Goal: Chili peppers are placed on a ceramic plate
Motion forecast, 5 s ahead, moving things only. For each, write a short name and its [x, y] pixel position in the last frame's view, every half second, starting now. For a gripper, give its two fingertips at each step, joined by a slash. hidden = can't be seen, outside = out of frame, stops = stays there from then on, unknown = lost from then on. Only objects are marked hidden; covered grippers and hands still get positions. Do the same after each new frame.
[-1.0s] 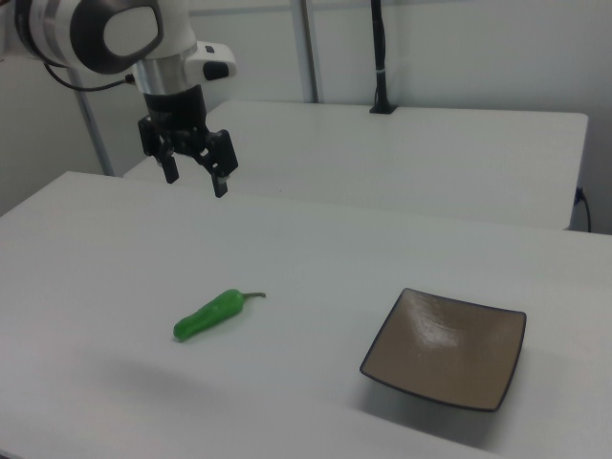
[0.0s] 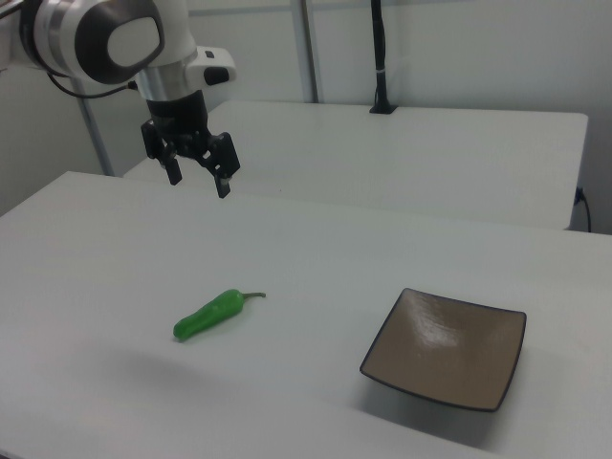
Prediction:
green chili pepper: [212, 314] [212, 314] [212, 314] [212, 314] [212, 314] [212, 312] [220, 295] [229, 278] [258, 273] [303, 279] [352, 295]
gripper: [223, 195]/[179, 184] [226, 222]/[184, 210] [227, 263]/[187, 251] [229, 298]/[191, 283] [232, 314]/[203, 294] [224, 319]/[207, 306] [223, 313]/[210, 305] [239, 286]/[226, 278] [272, 270]/[257, 262] [320, 279]/[302, 272] [374, 294]/[356, 289]

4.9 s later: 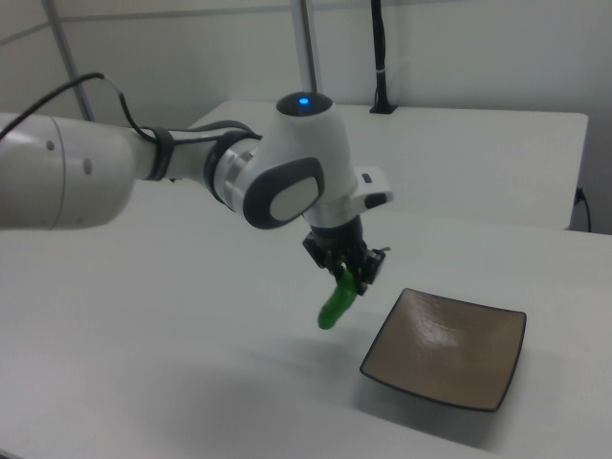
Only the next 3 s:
green chili pepper: [345, 291] [377, 311] [410, 331] [441, 351] stops
gripper: [364, 291]/[345, 285] [403, 308]/[383, 301] [419, 302]/[372, 288] [387, 282]/[344, 262] [316, 233]/[274, 213] [263, 200]/[222, 183] [241, 197]/[199, 189]

